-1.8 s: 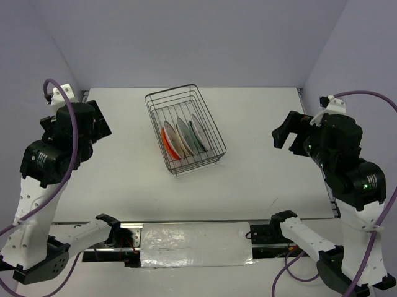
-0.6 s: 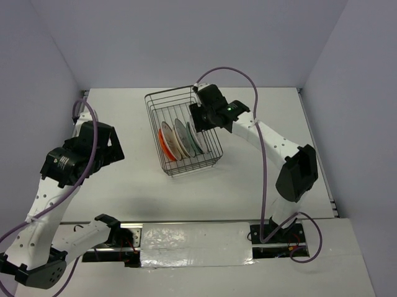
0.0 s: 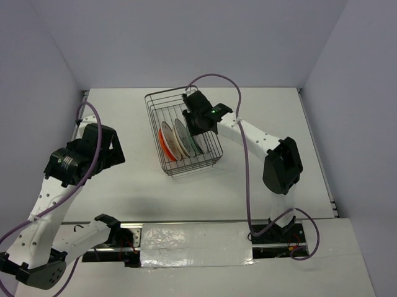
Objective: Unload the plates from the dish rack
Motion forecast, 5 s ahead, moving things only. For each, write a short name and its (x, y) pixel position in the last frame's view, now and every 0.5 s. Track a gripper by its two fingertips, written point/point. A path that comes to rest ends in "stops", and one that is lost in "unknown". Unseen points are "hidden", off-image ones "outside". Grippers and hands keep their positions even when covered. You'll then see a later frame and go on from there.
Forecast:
wire dish rack: (184, 130) (185, 129) (185, 129) (185, 129) (185, 129) (185, 129) (186, 129) (193, 126) stops
white plate with red characters: (198, 134) (202, 116) (180, 120) (158, 125) (124, 135) (119, 139) (128, 133) stops
white plate with dark rings: (184, 137) (187, 137) (187, 137) (187, 137) (187, 137) (187, 137) (188, 136) (195, 127) (176, 121) (169, 125) (171, 123)
white plate with orange sunburst: (171, 141) (174, 140) (174, 140) (174, 140) (174, 140) (174, 140) (175, 140) (182, 137) hidden hidden hidden
blue-green patterned plate: (194, 138) (195, 137) hidden hidden (195, 137) (195, 137) (196, 137) (205, 132) hidden (205, 132) (205, 132)
cream plate with dark patch: (179, 142) (182, 140) hidden hidden (182, 140) (182, 140) (183, 140) (191, 137) hidden (191, 137) hidden
orange plate: (167, 145) (169, 144) hidden hidden (169, 144) (169, 144) (170, 143) (179, 140) (179, 140) hidden hidden
robot's left gripper: (91, 162)/(117, 155) (105, 149)/(129, 142) (157, 126)/(171, 110) (151, 126)/(151, 126) (93, 130)/(93, 130) (101, 151)/(108, 138) (99, 134)/(111, 118) (107, 115)/(121, 100) (151, 105)/(159, 88) (151, 117)/(157, 108) (137, 110)/(151, 95)
robot's right gripper: (191, 132)/(195, 131) (195, 115)/(195, 115) (191, 148)/(191, 148) (174, 148)/(183, 123) (177, 111)/(194, 103) (175, 133)/(185, 130) (182, 134)/(183, 134) (188, 119)/(188, 119) (183, 137)/(183, 137) (169, 140)/(169, 140) (180, 145)/(180, 145)

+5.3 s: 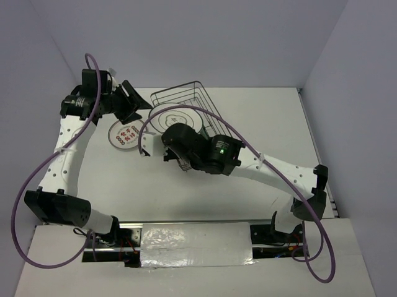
white plate with dark rings: (176, 119) (163, 115) (120, 117) (124, 128) (126, 132) stops
white plate with orange sunburst: hidden hidden (182, 137) (182, 137) (182, 137) (183, 135) (187, 124) (184, 120) (173, 128) (144, 123) (122, 125)
robot's left gripper: (142, 116)/(152, 107) (150, 111)/(151, 111) (105, 117)/(106, 117) (106, 134)/(117, 119) (97, 143)/(112, 130) (107, 141)/(125, 129) (115, 127)/(131, 114) (145, 114)/(152, 99) (148, 129)/(155, 116) (133, 123)/(133, 123) (108, 129)/(109, 128)
robot's right gripper: (178, 136)/(178, 136) (165, 132)/(166, 126) (193, 115)/(217, 100) (177, 134)/(199, 124) (173, 133)/(182, 129) (179, 135)/(179, 135) (184, 113)/(184, 113) (188, 134)/(188, 134) (172, 138)/(172, 138) (162, 135)/(174, 113) (213, 112)/(238, 103)

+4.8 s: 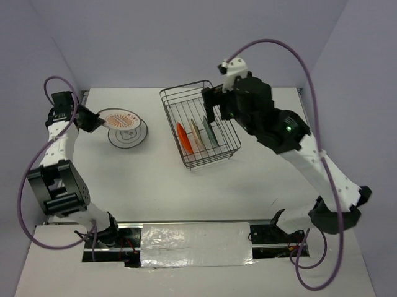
white plate with orange sunburst: (119, 119) (125, 130) (130, 131) stops
blue-green patterned plate: (211, 132) (211, 132) (211, 132) (211, 132) (211, 132) (211, 132) hidden hidden (174, 132) (171, 135) (162, 134)
robot's left gripper: (103, 121)/(103, 121) (106, 137)/(116, 122) (103, 150)/(119, 138) (123, 139)/(140, 129) (129, 122)/(146, 111) (129, 129)/(147, 118) (129, 136)/(146, 126) (150, 113)/(161, 98) (159, 123)/(167, 109) (141, 132)/(156, 118) (149, 131)/(150, 129)
robot's right gripper: (204, 104)/(229, 94) (207, 131)/(229, 125) (199, 137)/(213, 132) (209, 127)/(210, 127) (212, 117)/(212, 117) (205, 126)/(215, 123) (207, 131)/(207, 131) (204, 120)/(204, 120) (175, 145)/(175, 145) (173, 152)/(173, 151) (164, 145)/(164, 144)

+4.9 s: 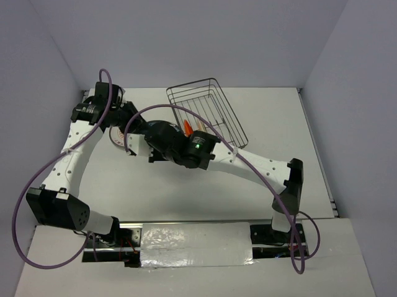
wire dish rack: (207, 121) (207, 121) (207, 121) (207, 121) (212, 119) (213, 119) (213, 119) (213, 119) (213, 119) (217, 117) (223, 116)
blue-green patterned plate: (163, 131) (158, 159) (154, 175) (153, 174) (154, 176) (154, 176) (154, 176) (155, 176) hidden hidden hidden
cream plate with dark patch: (205, 132) (205, 132) (205, 132) (205, 132) (213, 116) (192, 119) (163, 132) (156, 164) (156, 175) stops
orange plate: (192, 135) (192, 135) (192, 135) (192, 135) (198, 134) hidden hidden (200, 133) (200, 133) (203, 124) hidden
robot's left gripper: (148, 132)/(151, 129) (138, 152)/(138, 152) (137, 173)/(147, 166) (125, 152)/(143, 141) (135, 121)/(152, 109) (158, 127)/(169, 110) (156, 138)/(158, 137) (142, 172)/(147, 169) (131, 179)/(150, 171) (124, 150)/(145, 141) (155, 129)/(167, 112)
robot's right gripper: (165, 145)/(165, 144) (178, 136)/(197, 123) (197, 122)/(207, 119) (201, 127)/(203, 127) (203, 112)/(203, 112) (187, 138)/(187, 138) (166, 151)/(173, 127) (194, 127)/(214, 117) (191, 135)/(204, 129) (198, 131)/(199, 131) (193, 137)/(194, 136)

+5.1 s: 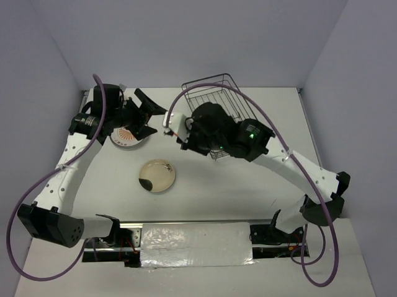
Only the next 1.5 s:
orange plate: hidden (170, 131) (156, 169) (155, 174)
robot's left gripper: (157, 129)/(168, 112) (161, 135)/(162, 133) (145, 168)/(146, 167) (134, 179)/(152, 169)
robot's right gripper: (189, 142)/(189, 141) (175, 143)/(175, 143) (198, 140)/(216, 122) (203, 145)/(222, 130)

